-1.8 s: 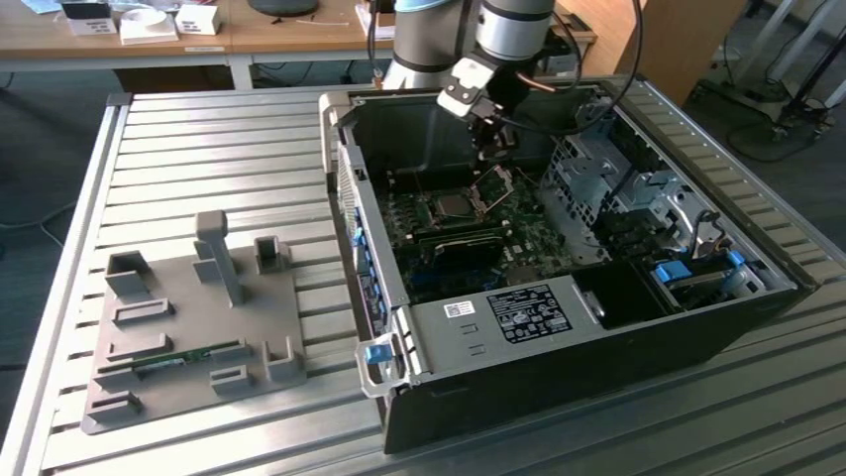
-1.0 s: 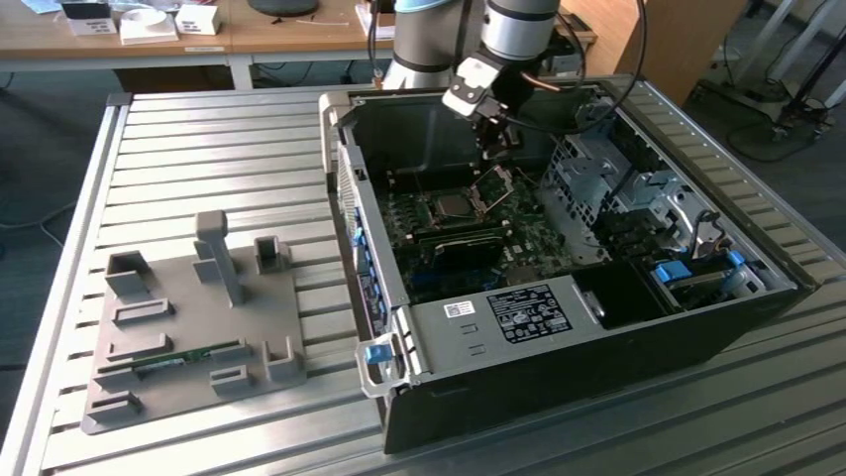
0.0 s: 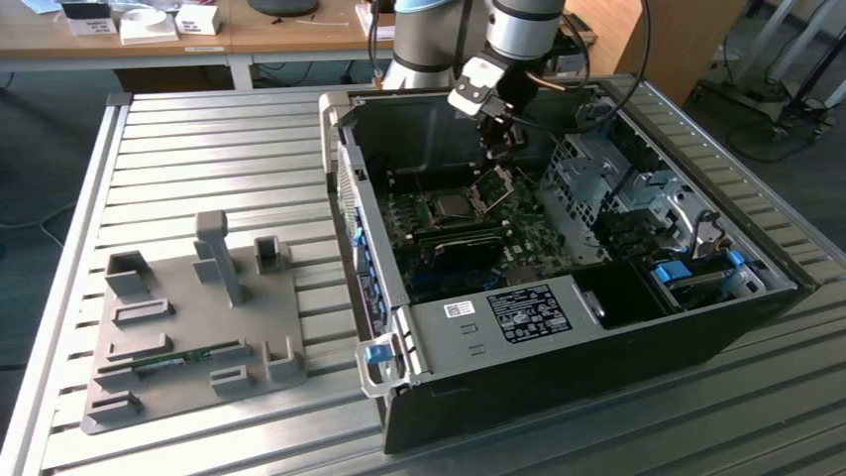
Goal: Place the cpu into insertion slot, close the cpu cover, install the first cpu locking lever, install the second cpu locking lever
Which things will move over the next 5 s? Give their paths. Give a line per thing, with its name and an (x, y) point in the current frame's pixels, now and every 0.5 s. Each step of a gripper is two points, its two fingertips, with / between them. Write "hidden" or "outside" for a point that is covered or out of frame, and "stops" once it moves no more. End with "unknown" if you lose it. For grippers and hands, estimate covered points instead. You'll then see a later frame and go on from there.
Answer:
gripper: (491, 167)/(490, 167) (491, 167)/(491, 167) (491, 167)/(491, 167) (493, 167)/(493, 166) (497, 166)/(497, 166) (500, 166)/(500, 166) (503, 166)/(503, 165) (505, 166)/(505, 165) (506, 165)/(506, 165) stops

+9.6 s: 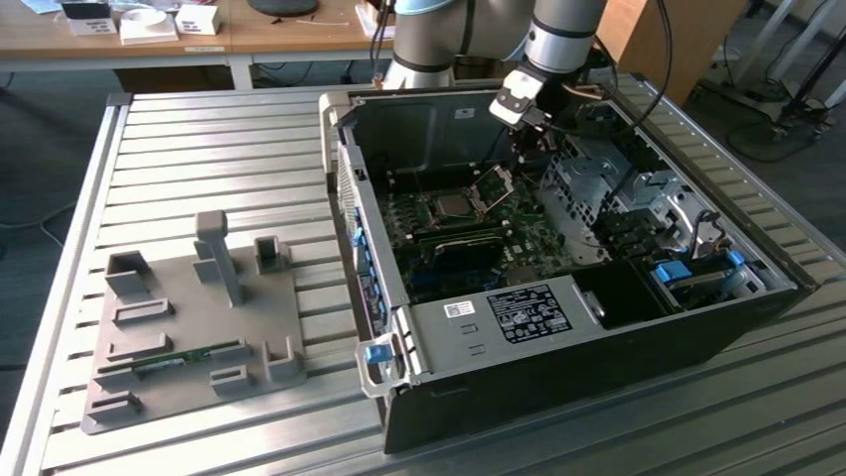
gripper: (520, 169)/(520, 169) (520, 169)/(520, 169) (521, 170)/(520, 169) (521, 171)/(521, 171) (521, 172)/(520, 171) (521, 172)/(520, 171) (519, 172)/(519, 172) (517, 172)/(516, 172) (512, 173)/(512, 173) (507, 174)/(507, 174) (502, 174)/(502, 174)

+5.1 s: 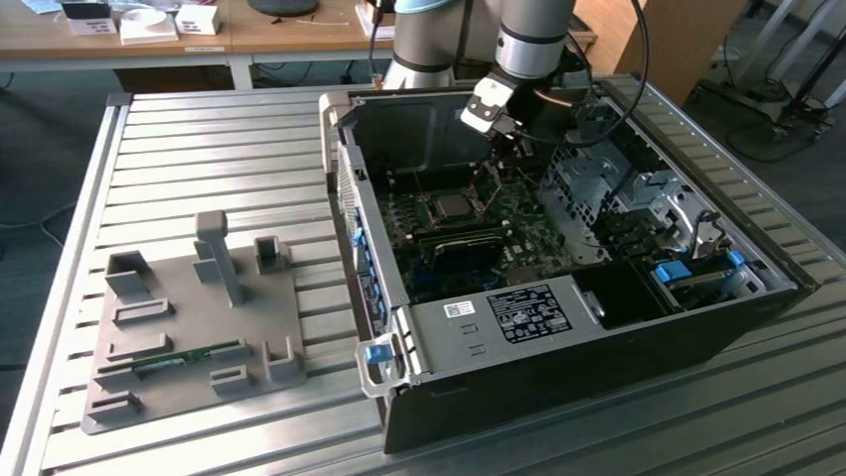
metal CPU socket cover: (485, 186) (484, 186) (483, 186) (482, 186) (481, 186) (480, 186) (479, 186) (478, 186) (477, 186) (465, 196) (452, 206)

